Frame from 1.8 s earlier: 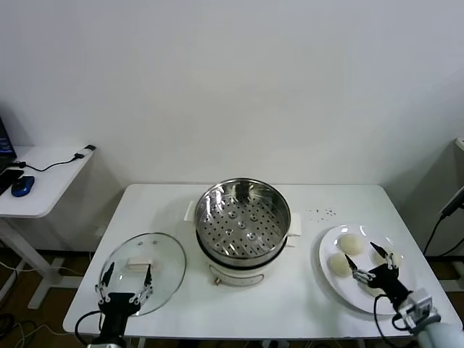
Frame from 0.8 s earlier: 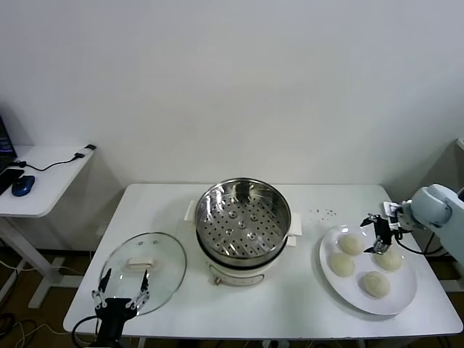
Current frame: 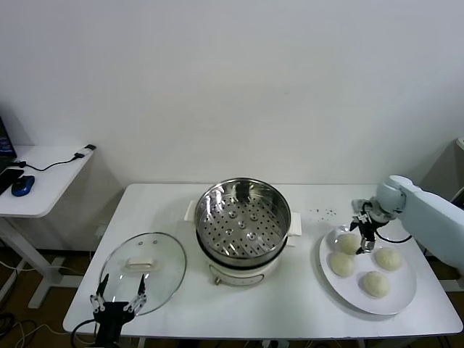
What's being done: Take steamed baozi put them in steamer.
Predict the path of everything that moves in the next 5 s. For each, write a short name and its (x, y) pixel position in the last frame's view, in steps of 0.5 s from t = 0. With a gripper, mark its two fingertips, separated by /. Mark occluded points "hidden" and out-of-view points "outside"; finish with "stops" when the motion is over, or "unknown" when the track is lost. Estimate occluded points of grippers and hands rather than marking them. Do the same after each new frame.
white baozi: (351, 244) (349, 243) (339, 219) (303, 180) (263, 176) (247, 199) (244, 204) stops
robot's left gripper: (107, 273)/(142, 273) (106, 275)/(141, 275) (106, 278)/(140, 278) (107, 280)/(141, 280) (107, 278)/(142, 279) (106, 281)/(140, 281) (106, 283)/(140, 283) (106, 285)/(140, 285) (108, 283)/(143, 283) (107, 285)/(142, 285) (106, 288)/(141, 288)
robot's right gripper: (351, 234)/(357, 257) (351, 237)/(356, 254) (336, 207)/(344, 222) (281, 164)/(298, 173) (238, 185)/(256, 186) (237, 203)/(254, 203) (233, 205)/(259, 205) (243, 186)/(270, 192) (304, 182)/(319, 206) (341, 236)/(350, 263) (345, 252)/(353, 278)

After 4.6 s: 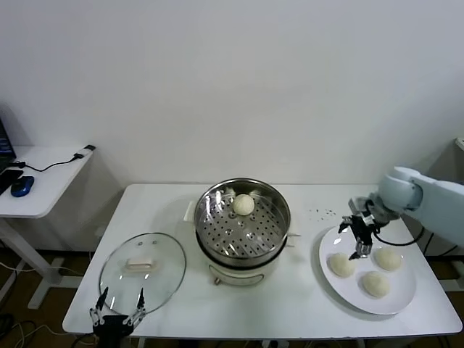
white baozi: (341, 264) (341, 264) (339, 263) (340, 255) (320, 190) (264, 193) (226, 205) (219, 223) stops
robot's left gripper: (106, 286)/(141, 286) (106, 289)/(141, 289) (106, 290)/(141, 290) (107, 291)/(141, 291) (114, 289)/(148, 290) (115, 289)/(149, 290) (113, 289)/(147, 291) (113, 291)/(147, 293) (114, 292)/(147, 294) (111, 290)/(145, 292) (109, 290)/(143, 292)
robot's right gripper: (343, 243)/(352, 270) (344, 253)/(351, 279) (339, 257)/(344, 277) (341, 242)/(345, 259) (309, 179)/(311, 195) (247, 178)/(249, 193) (224, 210)/(226, 226) (221, 217)/(224, 238) (233, 202)/(238, 227) (300, 199)/(309, 225) (350, 248)/(360, 276)

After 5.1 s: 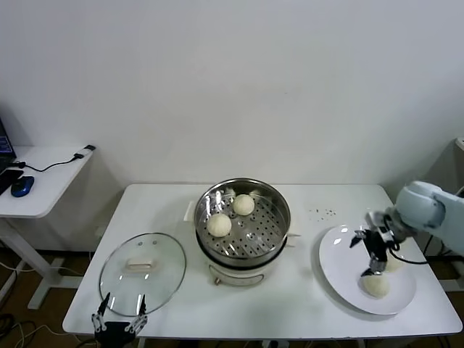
white baozi: (376, 283) (376, 283) (375, 282) (366, 253) (324, 205) (276, 200) (246, 228) (244, 235) (243, 242) stops
robot's left gripper: (109, 291)/(143, 293) (107, 296)/(141, 297) (107, 297)/(142, 298) (108, 298)/(143, 299) (109, 297)/(143, 298) (106, 298)/(140, 299) (105, 300)/(139, 300) (103, 303)/(137, 302) (103, 302)/(138, 302) (105, 299)/(140, 300) (105, 299)/(140, 299)
robot's right gripper: (358, 255)/(368, 284) (375, 271)/(386, 300) (375, 277)/(382, 296) (366, 256)/(375, 273) (312, 183)/(329, 194) (252, 198)/(272, 202) (237, 235)/(256, 234) (233, 247)/(256, 246) (236, 226)/(265, 228) (293, 180)/(311, 201) (360, 212)/(371, 237)

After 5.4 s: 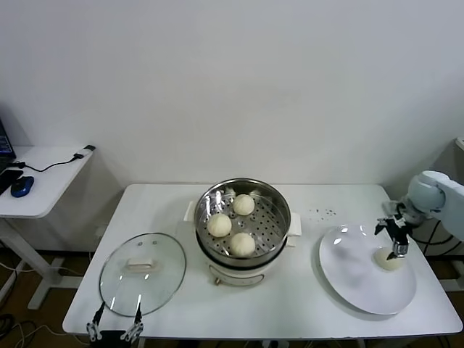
white baozi: (388, 258) (386, 257) (385, 255) (375, 249) (331, 227) (287, 205) (261, 196) (262, 207) (264, 217) (265, 223) (265, 223)
robot's left gripper: (104, 300)/(138, 300) (104, 303)/(138, 302) (104, 304)/(139, 303) (105, 304)/(140, 304) (114, 297)/(148, 299) (117, 290)/(152, 292) (117, 290)/(151, 292) (117, 290)/(151, 292) (117, 290)/(151, 292) (115, 289)/(149, 292) (110, 282)/(144, 285)
robot's right gripper: (379, 238)/(390, 264) (384, 248)/(395, 273) (384, 252)/(393, 272) (375, 239)/(381, 255) (322, 175)/(325, 190) (268, 171)/(271, 187) (262, 203)/(265, 219) (263, 214)/(268, 233) (263, 205)/(268, 229) (270, 186)/(273, 211) (286, 174)/(277, 198)

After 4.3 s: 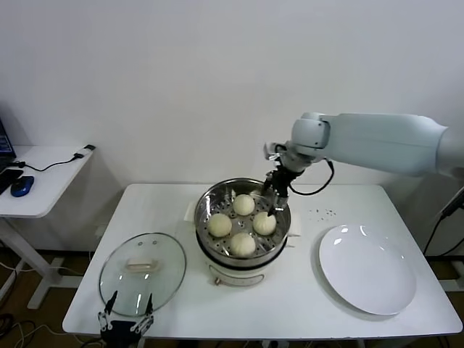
glass lid with white handle: (143, 273) (143, 273) (143, 273) (143, 273) (143, 273) (143, 273) (143, 273) (133, 269) (118, 261) (105, 239) (141, 209)
robot's left gripper: (116, 289)/(150, 292) (111, 286)/(146, 288) (110, 277)/(145, 280) (100, 265)/(134, 272) (121, 253)/(137, 270) (138, 250)/(144, 267) (137, 239)/(140, 255) (139, 238)/(141, 246) (126, 237)/(127, 238) (95, 211)/(96, 212) (131, 174)/(132, 176)
robot's right gripper: (266, 193)/(270, 218) (277, 177)/(274, 203) (287, 178)/(273, 200) (311, 174)/(289, 190) (348, 200)/(322, 208) (357, 216)/(330, 223) (360, 224)/(332, 230) (363, 227)/(335, 233) (366, 224)/(338, 230) (367, 216)/(340, 222) (364, 213)/(337, 219)

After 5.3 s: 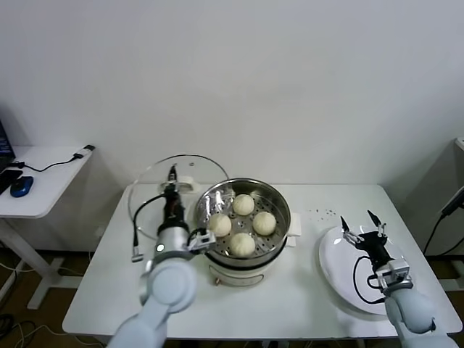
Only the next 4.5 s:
glass lid with white handle: (179, 198) (203, 205) (228, 212) (242, 217) stops
robot's left gripper: (170, 166)/(170, 168) (223, 176)/(223, 178) (238, 184)/(238, 186) (239, 185)/(239, 187) (240, 187)/(240, 189) (238, 187)/(238, 193) (233, 183)/(235, 203) (208, 189)/(219, 211) (137, 216)/(164, 230) (111, 240)/(145, 242)
robot's right gripper: (366, 213)/(339, 219) (370, 215)/(343, 221) (371, 215)/(344, 221) (372, 216)/(345, 221) (372, 216)/(344, 222) (371, 216)/(344, 222) (373, 216)/(345, 221) (372, 215)/(345, 220) (363, 217)/(336, 223) (357, 219)/(331, 225)

